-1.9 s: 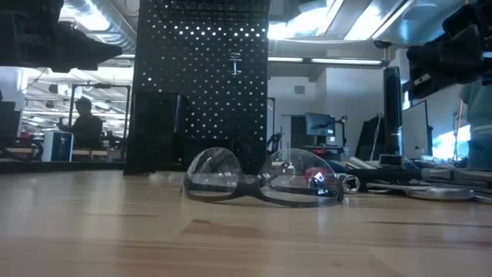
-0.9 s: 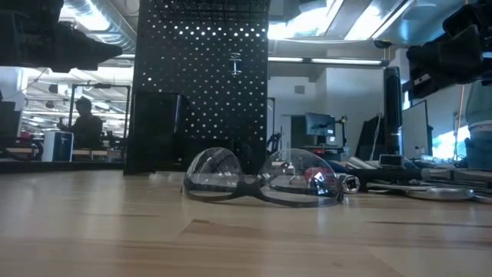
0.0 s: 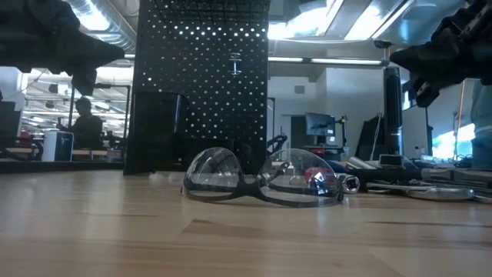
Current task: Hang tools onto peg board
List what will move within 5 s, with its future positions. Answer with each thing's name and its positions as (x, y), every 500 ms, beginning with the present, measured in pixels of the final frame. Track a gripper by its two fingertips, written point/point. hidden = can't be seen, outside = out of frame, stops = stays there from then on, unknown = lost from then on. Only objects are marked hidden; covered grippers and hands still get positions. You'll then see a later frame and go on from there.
red and blue scissors: (350, 171) (350, 171) (350, 171) (350, 171) (350, 171) (350, 170) (347, 161) (342, 142) (325, 104) (304, 73) (285, 65)
flat black box: (398, 162) (398, 162) (398, 162) (398, 162) (398, 161) (398, 161) (399, 161) (401, 162) (413, 163) (421, 163) (421, 163)
chrome ratchet wrench: (346, 183) (346, 183) (346, 183) (346, 183) (346, 183) (346, 183) (347, 183) (349, 183) (342, 183) (336, 183) (336, 183)
robot's left gripper: (126, 62)/(126, 62) (128, 55)/(128, 55) (128, 58)/(127, 57) (129, 69)/(129, 69) (130, 69)/(129, 69) (130, 69)/(129, 69) (130, 69)/(129, 69) (130, 68)/(130, 67) (134, 38)/(134, 37) (166, 45)/(166, 45) (214, 58)/(214, 58)
robot's right gripper: (391, 58)/(390, 59) (369, 57)/(368, 58) (339, 94)/(339, 95) (338, 139)/(337, 144) (334, 168)/(339, 173) (330, 169)/(336, 175) (326, 178)/(331, 180) (318, 139)/(322, 142) (304, 92)/(308, 95) (288, 54)/(291, 59) (276, 40)/(279, 47)

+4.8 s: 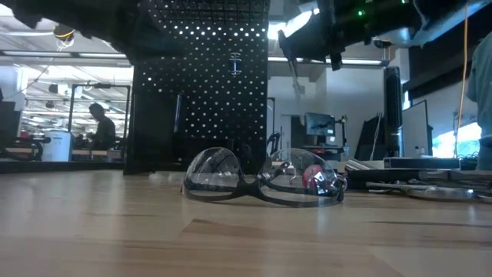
red and blue scissors: (291, 63) (276, 68) (269, 72) (263, 75) (256, 76) (248, 64) (241, 52) (232, 41) (219, 34) (207, 28) (188, 35)
robot's left gripper: (192, 61)/(192, 60) (240, 65)/(240, 64) (263, 79)/(273, 67) (268, 92)/(279, 81) (272, 86)/(274, 85) (258, 60)/(259, 59) (259, 57)/(259, 56) (258, 61)/(258, 56) (202, 32)/(200, 22) outside outside
robot's right gripper: (281, 44)/(284, 51) (268, 37)/(271, 44) (268, 29)/(271, 37) (261, 32)/(264, 40) (258, 28)/(262, 39) (292, 6)/(291, 25) outside/(262, 6) (263, 5)/(262, 8) outside outside (188, 18)/(190, 18)

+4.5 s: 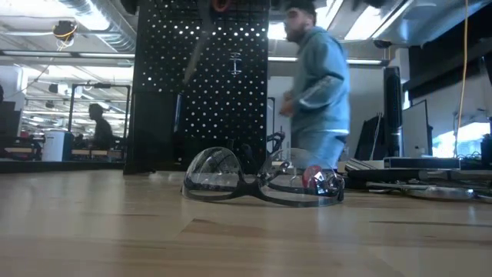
red and blue scissors: (207, 28) (188, 35) (174, 40) (175, 30) (177, 21) (172, 22) (168, 23) (164, 23) (162, 34) (162, 62) (156, 88)
black pegboard: (200, 83) (194, 83) stops
robot's left gripper: outside outside (160, 14)/(158, 7) (162, 6)/(160, 0) (161, 1)/outside outside outside outside outside (162, 38)/(162, 38) (155, 69)/(156, 69)
robot's right gripper: outside (188, 18)/(190, 18) (187, 22)/(189, 22) (188, 3)/(190, 5) outside outside outside outside (249, 31)/(251, 32) (247, 29)/(250, 32) (246, 24)/(248, 27)

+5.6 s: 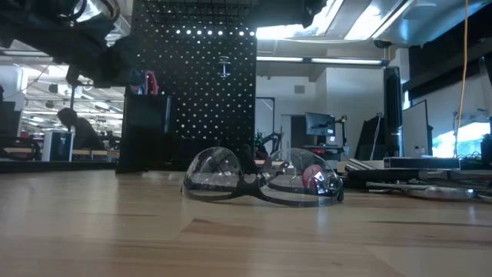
red and blue scissors: (145, 109) (155, 111) (161, 115) stops
robot's left gripper: (140, 90)/(142, 89) (141, 89)/(147, 88) (148, 63)/(154, 60) (154, 78)/(150, 69) (186, 118)/(184, 111) (213, 152)/(216, 149) (204, 161)/(205, 162) stops
robot's right gripper: (248, 21)/(250, 25) (248, 23)/(251, 26) (252, 27)/(254, 31) (290, 64)/(288, 67) (340, 113)/(335, 117) (379, 131)/(374, 136) (433, 137)/(418, 148) (430, 156)/(413, 161) (419, 162)/(409, 165) (414, 167)/(407, 168) (366, 84)/(361, 88)

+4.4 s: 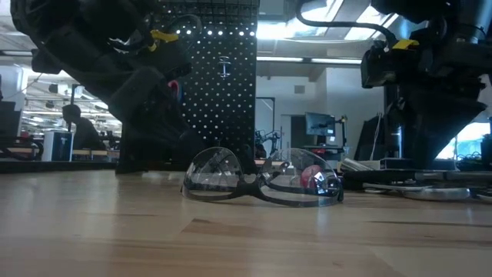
flat black box: (418, 164) hidden hidden hidden hidden (210, 119) (207, 130) hidden hidden hidden hidden
robot's left gripper: (207, 160)/(209, 161) (207, 160)/(208, 161) (206, 160)/(207, 161) (195, 154)/(194, 156) (181, 107)/(182, 104) (175, 127)/(176, 126) (176, 127)/(175, 127) (175, 127)/(175, 126) (178, 125)/(178, 124) stops
robot's right gripper: (417, 172)/(409, 172) (383, 107)/(377, 111) outside/(287, 2) (269, 9)/(270, 14) (213, 67)/(218, 69) (208, 116)/(214, 116) (204, 126)/(213, 126) (217, 83)/(225, 88) (331, 83)/(324, 91) (349, 152)/(354, 157) (345, 167)/(355, 171)

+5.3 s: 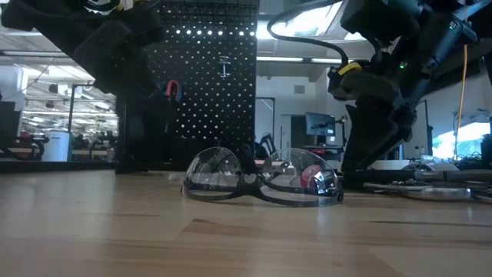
silver metal socket: (356, 167) (356, 167) (309, 110) (244, 31) (233, 23) (230, 9) (221, 9) (208, 46) (205, 90) (214, 113) (214, 116)
robot's left gripper: (178, 124)/(179, 123) (178, 124)/(179, 123) (193, 106)/(195, 101) (220, 69)/(222, 56) (241, 39)/(242, 21) (241, 37)/(241, 29) (238, 41)/(238, 34) (201, 97)/(203, 95) (201, 113)/(204, 112) (205, 139)/(208, 139) (203, 138)/(207, 139)
robot's right gripper: (345, 170)/(352, 172) (343, 165)/(347, 167) (285, 94)/(288, 97) (232, 7)/(233, 16) outside outside outside (274, 18)/(273, 34) (297, 62)/(298, 74) (302, 62)/(303, 73) (302, 68)/(303, 78)

